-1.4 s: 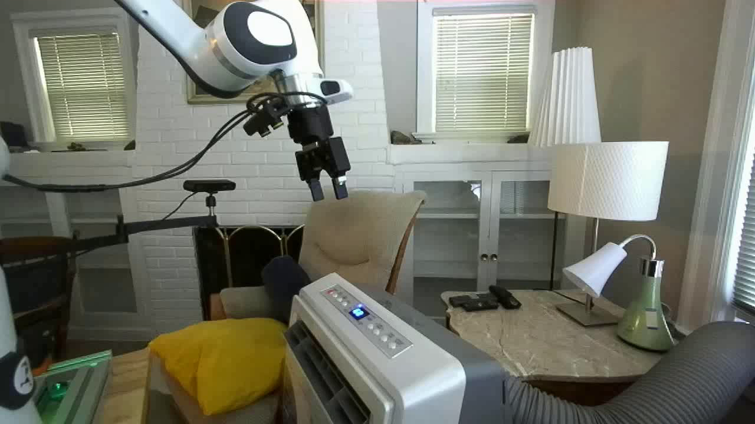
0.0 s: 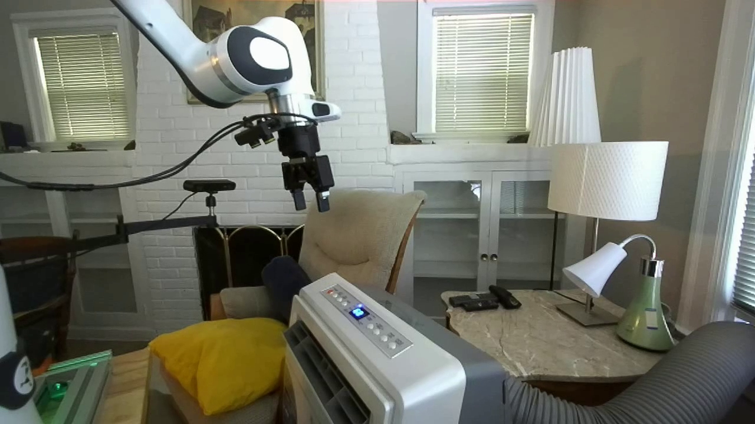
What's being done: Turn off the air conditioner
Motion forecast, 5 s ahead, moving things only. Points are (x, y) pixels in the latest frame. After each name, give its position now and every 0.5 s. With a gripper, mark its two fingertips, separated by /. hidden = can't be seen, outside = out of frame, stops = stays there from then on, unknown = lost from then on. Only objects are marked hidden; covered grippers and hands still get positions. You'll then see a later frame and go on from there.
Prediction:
gripper: (325, 211)/(303, 210) (326, 218)/(304, 216) (332, 228)/(311, 224) (336, 241)/(317, 234) (340, 251)/(322, 244) (340, 253)/(322, 245) (336, 260)/(325, 255) (331, 267)/(331, 267) (331, 275)/(331, 275) (327, 282)/(326, 282) (325, 287)/(325, 287)

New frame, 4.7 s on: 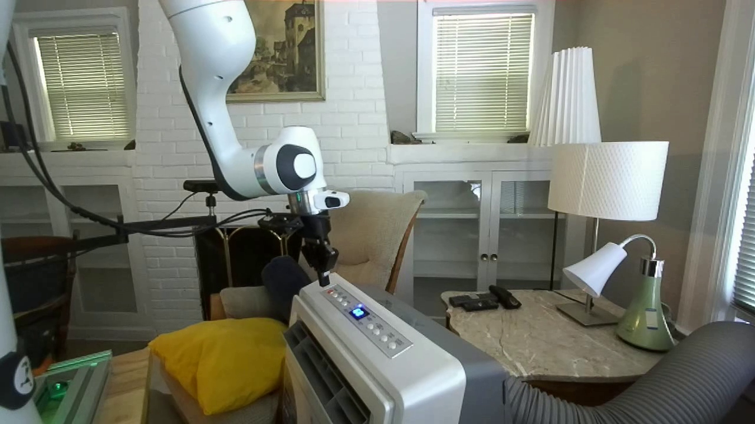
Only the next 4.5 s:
gripper: (325, 284)/(325, 284) (326, 287)/(326, 287) (327, 288)/(327, 288) (328, 291)/(328, 291) (328, 291)/(327, 291) (327, 282)/(320, 280) (330, 269)/(311, 264) (331, 259)/(313, 253) (322, 256)/(307, 250) (322, 256)/(307, 250)

